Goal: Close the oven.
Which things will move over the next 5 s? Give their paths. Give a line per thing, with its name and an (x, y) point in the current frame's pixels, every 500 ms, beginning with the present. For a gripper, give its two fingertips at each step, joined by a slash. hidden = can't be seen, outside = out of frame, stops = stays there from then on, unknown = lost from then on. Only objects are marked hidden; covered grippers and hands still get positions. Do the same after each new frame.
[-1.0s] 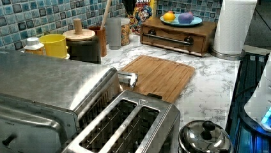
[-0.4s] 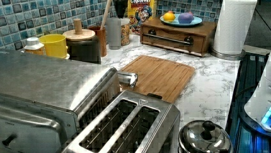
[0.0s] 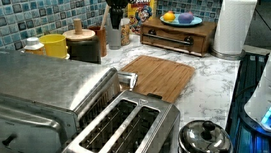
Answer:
stainless steel oven door: (91, 83) (91, 83) (91, 83) (91, 83) (91, 83) (91, 83) (91, 82) (91, 82) (91, 79) (88, 76) (83, 74)
black robot gripper: (114, 29)/(117, 28) (115, 40)/(117, 39) (106, 48)/(109, 47) (105, 62)/(107, 60) (108, 71)/(110, 70) (107, 78)/(109, 76) (108, 78)/(110, 76) (108, 77)/(110, 76) (105, 70)/(107, 68) (98, 62)/(101, 60) (88, 61)/(91, 59)

